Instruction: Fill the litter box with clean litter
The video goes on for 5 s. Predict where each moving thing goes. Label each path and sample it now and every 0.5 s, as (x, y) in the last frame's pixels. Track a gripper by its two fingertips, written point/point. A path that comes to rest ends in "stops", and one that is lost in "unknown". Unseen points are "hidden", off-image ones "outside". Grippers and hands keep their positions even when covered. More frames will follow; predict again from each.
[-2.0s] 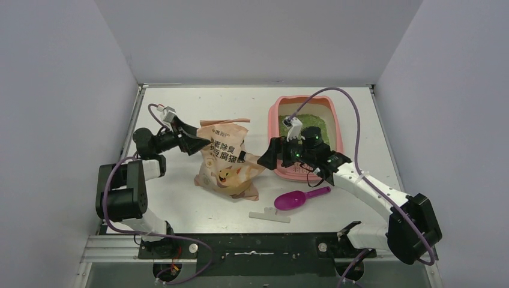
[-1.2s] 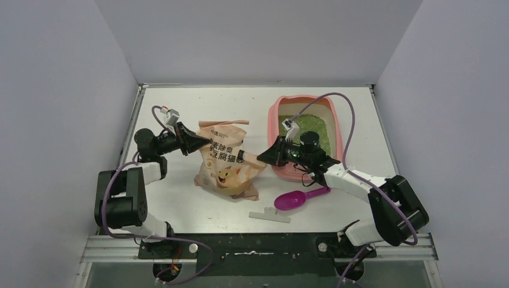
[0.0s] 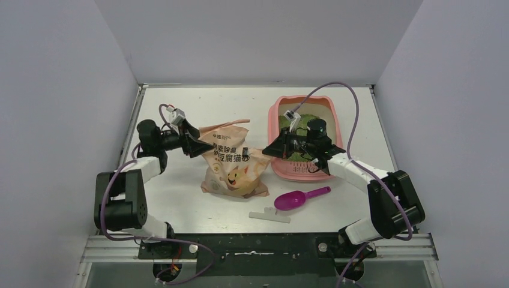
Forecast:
robot's left gripper: (211, 137)/(214, 145) (212, 148)/(212, 149) (210, 156)/(210, 157) (208, 157)/(209, 157) (207, 164)/(207, 165) (196, 156)/(204, 164) (202, 145)/(214, 165) (221, 135)/(230, 160) (221, 137)/(228, 162) (218, 139)/(226, 162) (233, 142)/(239, 166)
robot's right gripper: (262, 151)/(263, 151) (262, 150)/(263, 150) (261, 152)/(263, 150) (247, 144)/(255, 126) (229, 149)/(234, 139) (232, 142)/(232, 142) (244, 145)/(253, 143) (265, 150)/(279, 138) (255, 161)/(263, 148) (253, 154)/(254, 153) (257, 152)/(258, 152)

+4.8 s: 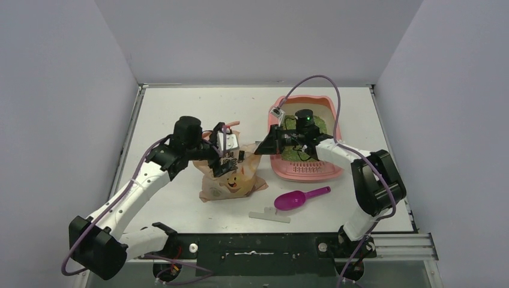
tan cat litter bag: (231, 165) (231, 164) (231, 163) (231, 163) (232, 162) (235, 162) (237, 160) (238, 160) (238, 160) (239, 166) (240, 170)
robot's left gripper: (232, 142)/(238, 167) (227, 134)/(237, 158) (186, 143)/(209, 157) (189, 155)/(208, 161) (204, 154)/(205, 155) (201, 153)/(202, 153) (195, 151)/(207, 159) (202, 114)/(216, 133) (219, 130)/(227, 146) (221, 151)/(221, 152) (218, 151)/(219, 153)
robot's right gripper: (255, 152)/(255, 152) (260, 155)/(260, 155) (261, 155)/(262, 155) (262, 156)/(262, 155) (263, 155)/(264, 155) (270, 153)/(271, 153) (271, 151)/(272, 151) (270, 152)/(271, 152) (270, 153)/(271, 152) (270, 153)/(271, 152) (258, 155)/(268, 137)

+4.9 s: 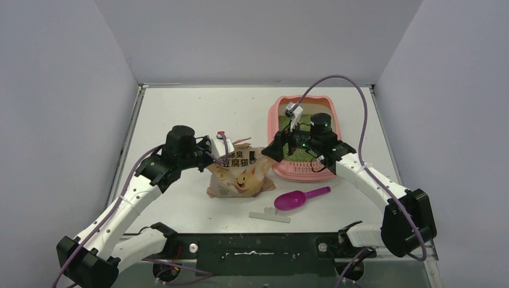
tan cat litter bag: (240, 169) (239, 171) (239, 173) (238, 177) (235, 180) (232, 181) stops
robot's left gripper: (218, 152)/(219, 154) (219, 151)/(219, 152) (215, 154)/(216, 156) (221, 171)/(221, 172) (215, 187)/(215, 189) (214, 193)/(214, 195) (213, 193)/(213, 194) (208, 188)/(208, 196) (210, 167)/(222, 194) (224, 162)/(235, 179) (221, 169)/(230, 186)
robot's right gripper: (262, 152)/(274, 138) (249, 165)/(255, 145) (249, 154)/(250, 153) (249, 154)/(250, 153) (261, 146)/(268, 136) (246, 161)/(250, 147) (254, 172)/(255, 164) (256, 166)/(256, 165) stops

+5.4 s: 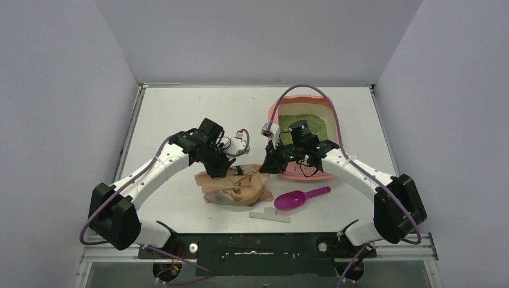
robot's left gripper: (223, 174)/(224, 176) (218, 176)/(219, 177) (218, 176)/(219, 177) (218, 177)/(219, 178) (218, 176)/(219, 177) (217, 176)/(217, 177) (214, 174)/(216, 179) (202, 156)/(216, 170) (195, 154)/(210, 167) (193, 156)/(209, 169) (190, 160)/(206, 173)
robot's right gripper: (261, 170)/(261, 169) (263, 171)/(269, 156) (238, 178)/(241, 163) (244, 168)/(247, 160) (254, 169)/(254, 168) (265, 168)/(267, 162) (272, 167)/(281, 155) (261, 209)/(266, 191) (261, 217)/(268, 198) (262, 214)/(267, 204) (262, 217)/(267, 208)

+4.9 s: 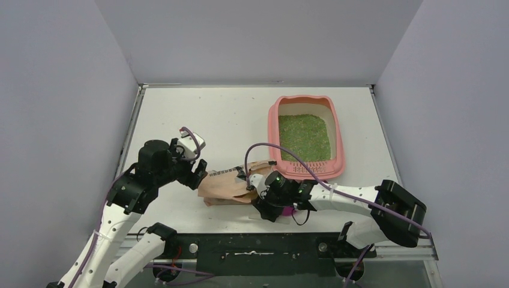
white bag sealing clip: (270, 216) (263, 219) (266, 226) (264, 193) (260, 168) (256, 147) (255, 147) (253, 147) (253, 148) (254, 151) (276, 128)
robot's left gripper: (191, 159)/(207, 172) (189, 162)/(205, 175) (192, 162)/(208, 175) (199, 150)/(216, 165) (217, 133)/(234, 138) (234, 127)/(251, 126) (245, 123)/(248, 123) (242, 124)/(246, 123) (242, 124)/(246, 123) (237, 125)/(251, 124) (213, 132)/(231, 142)
robot's right gripper: (262, 216)/(267, 207) (259, 215)/(260, 213) (262, 222)/(262, 220) (267, 196)/(268, 194) (261, 156)/(263, 154) (254, 140)/(256, 139) (246, 144)/(256, 134) (251, 144)/(268, 125) (250, 151)/(262, 135) (254, 145)/(255, 143) (280, 131)/(282, 129)

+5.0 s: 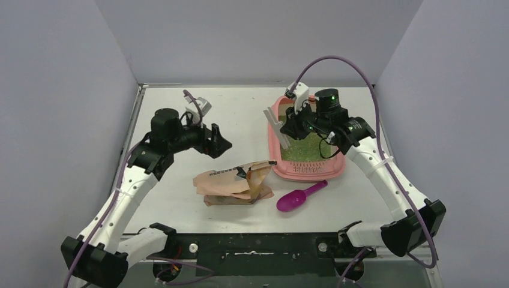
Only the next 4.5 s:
white bag sealing clip: (277, 127) (265, 139) (265, 150) (268, 156) (271, 160) (273, 160) (271, 163) (273, 166) (266, 168) (262, 168)
robot's left gripper: (215, 134)/(232, 144) (232, 165)/(241, 180) (227, 169)/(233, 178) (228, 174)/(229, 175) (225, 174)/(227, 178) (225, 177)/(226, 179) (225, 176)/(226, 178) (225, 177)/(225, 178) (221, 179)/(222, 180) (220, 183)/(220, 184)
robot's right gripper: (281, 130)/(283, 128) (270, 138)/(272, 136) (269, 148)/(270, 146) (274, 155)/(274, 152) (274, 160)/(274, 157) (276, 158)/(276, 155) (275, 161)/(275, 158) (274, 164)/(274, 161) (267, 166)/(267, 163) (263, 167)/(262, 161)

